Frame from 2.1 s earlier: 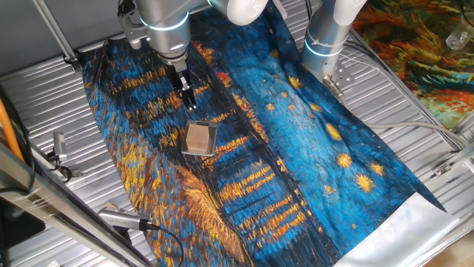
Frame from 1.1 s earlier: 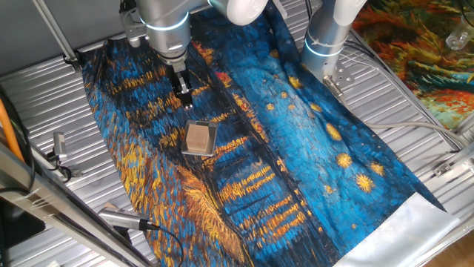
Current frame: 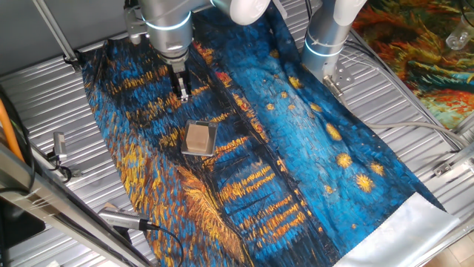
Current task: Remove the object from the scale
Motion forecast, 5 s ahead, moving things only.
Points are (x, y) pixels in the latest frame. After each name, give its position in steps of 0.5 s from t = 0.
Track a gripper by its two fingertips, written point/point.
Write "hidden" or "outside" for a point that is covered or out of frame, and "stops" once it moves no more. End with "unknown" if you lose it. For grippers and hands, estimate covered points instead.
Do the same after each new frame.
gripper: (184, 102)/(184, 101) (176, 116)/(176, 116) (169, 122)/(169, 122) (166, 120)/(166, 120) (161, 94)/(161, 94) (163, 91)/(163, 91) (162, 92)/(162, 92) (163, 98)/(163, 98) (172, 119)/(172, 119) (176, 128)/(176, 128) (175, 129)/(175, 129)

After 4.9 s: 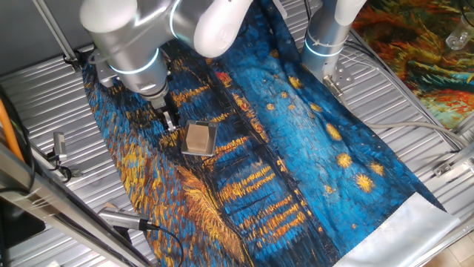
gripper: (176, 129)/(176, 129) (177, 128)/(177, 128) (178, 134)/(178, 134) (179, 133)/(179, 133) (179, 144)/(179, 144) (179, 143)/(179, 143) (179, 143)/(179, 143) (179, 143)/(179, 143) (182, 141)/(182, 141) (191, 138)/(191, 138) (194, 138)/(194, 138)

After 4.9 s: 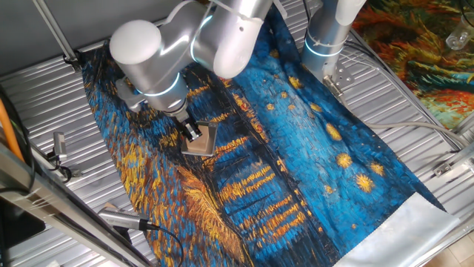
gripper: (194, 138)/(194, 138) (195, 138)/(194, 137) (198, 142)/(190, 133) (202, 145)/(188, 128) (201, 148)/(186, 131) (201, 149)/(185, 134) (200, 149)/(185, 134) (200, 152)/(186, 129) (198, 152)/(186, 127) (197, 149)/(189, 129) (198, 148)/(188, 129)

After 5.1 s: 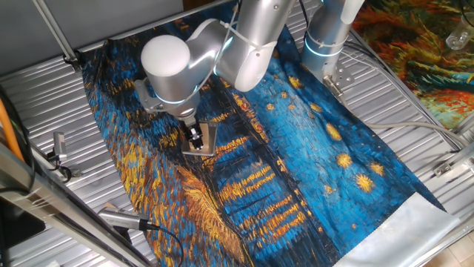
brown wooden block: (198, 136) (198, 136) (185, 136) (173, 137) (161, 140) (157, 141) (153, 147) stops
gripper: (198, 148)/(189, 130) (198, 147)/(188, 131) (190, 144)/(180, 128) (174, 147)/(163, 132) (162, 150)/(151, 135) (156, 153)/(145, 138) (158, 152)/(144, 136) (162, 153)/(144, 132) (177, 149)/(160, 129) (185, 148)/(173, 131) (181, 145)/(176, 138)

